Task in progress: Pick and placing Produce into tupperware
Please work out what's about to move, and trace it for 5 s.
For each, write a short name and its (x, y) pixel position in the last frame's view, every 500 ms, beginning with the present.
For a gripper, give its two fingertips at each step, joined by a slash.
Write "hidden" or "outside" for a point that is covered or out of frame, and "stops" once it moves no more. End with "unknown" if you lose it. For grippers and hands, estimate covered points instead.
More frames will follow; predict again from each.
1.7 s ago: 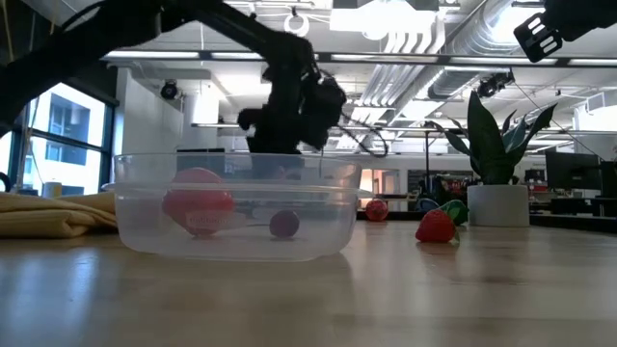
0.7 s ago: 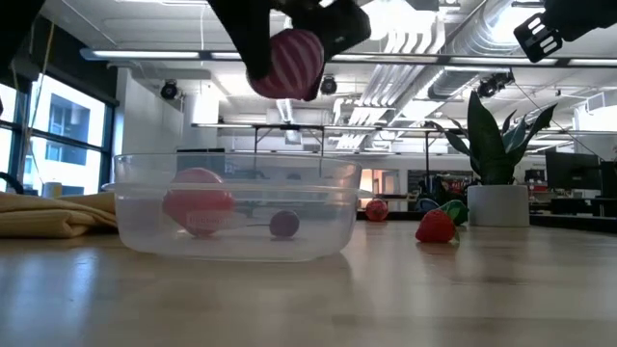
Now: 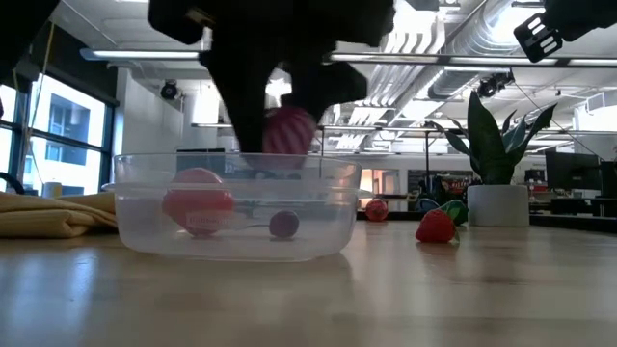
purple striped onion: (283, 138) (281, 152) (278, 166) (275, 180) (264, 186) (253, 191) (245, 196) (242, 200) (238, 205) stops
dark cherry: (283, 224) (283, 224) (283, 224) (283, 224) (279, 223) (274, 223) stops
robot's left gripper: (290, 166)/(249, 158) (278, 198)/(230, 194) (283, 207)/(233, 203) (287, 209)/(236, 205) (276, 231)/(223, 228) (271, 225)/(221, 223) (255, 223)/(206, 217) (255, 224)/(194, 215) (244, 211)/(166, 193) (288, 144)/(229, 127) (312, 144)/(279, 140)

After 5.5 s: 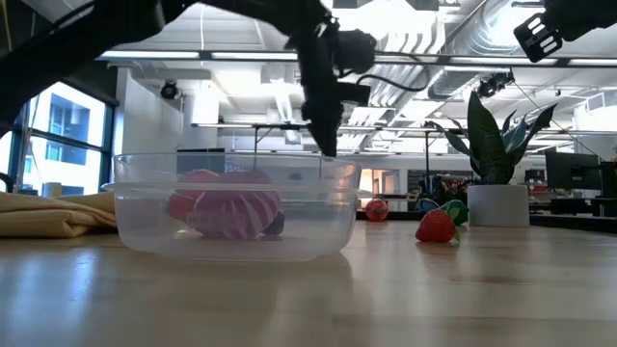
robot's left gripper: (334, 157)/(332, 160) (370, 141)/(373, 135) (272, 154)/(270, 154) (225, 150)/(227, 155) (155, 130)/(162, 143) (149, 150)/(155, 161) (144, 169)/(145, 171) (139, 175)/(139, 175) (141, 178)/(141, 178) (173, 205)/(173, 205) (153, 187)/(153, 187)

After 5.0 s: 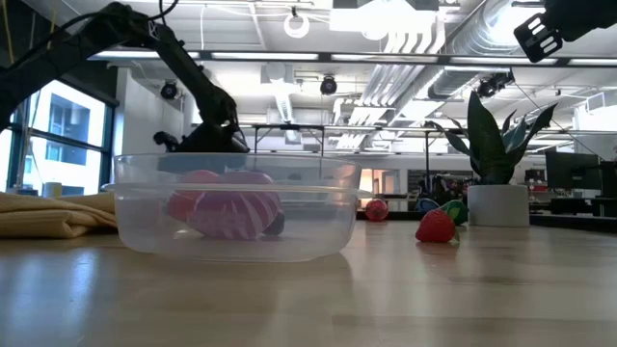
orange fruit: hidden hidden hidden hidden hidden hidden (59, 201) (100, 202) hidden hidden hidden
robot's left gripper: (153, 187)/(153, 187) (143, 186)/(143, 186) (137, 187)/(138, 189) (141, 193)/(142, 195) (154, 202)/(154, 203) (162, 185)/(163, 185) (162, 189)/(162, 190) (170, 192)/(170, 192) (209, 176)/(209, 176) (237, 153)/(237, 153) (223, 129)/(223, 129)

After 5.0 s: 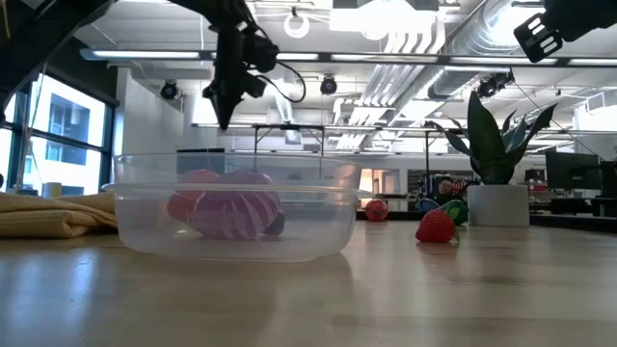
robot's left gripper: (223, 129)/(223, 129) (210, 123)/(210, 123) (188, 153)/(188, 153) (147, 146)/(147, 146) (170, 153)/(170, 153) (173, 155)/(170, 155) (149, 182)/(141, 182) (164, 183)/(155, 187) (162, 192)/(153, 196) (160, 208)/(150, 214) (165, 209)/(156, 216)

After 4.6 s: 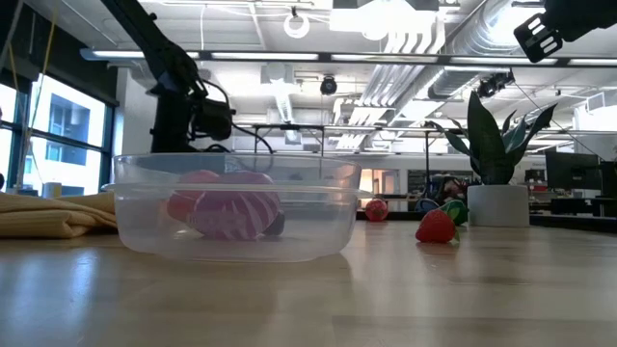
robot's left gripper: (163, 209)/(153, 216) (163, 209)/(155, 216) (156, 215)/(151, 219) (160, 215)/(156, 219) (165, 213)/(162, 220) (173, 214)/(172, 220) (171, 217)/(169, 223) (162, 216)/(162, 220) (162, 216)/(162, 220) (177, 209)/(177, 206) (232, 170)/(226, 158)

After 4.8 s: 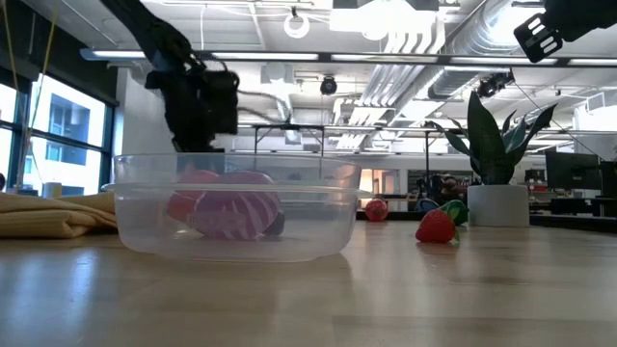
orange fruit: (198, 178) (237, 141) (276, 104) (296, 128) (304, 191) (314, 205) stops
robot's left gripper: (212, 190)/(209, 181) (279, 115)/(266, 99) (316, 50)/(289, 30) (328, 156)/(298, 148) (329, 172)/(297, 166) (333, 148)/(296, 134) (283, 62)/(263, 63) (230, 69)/(218, 69) (160, 63)/(127, 49) (153, 93)/(122, 89) (162, 96)/(137, 97)

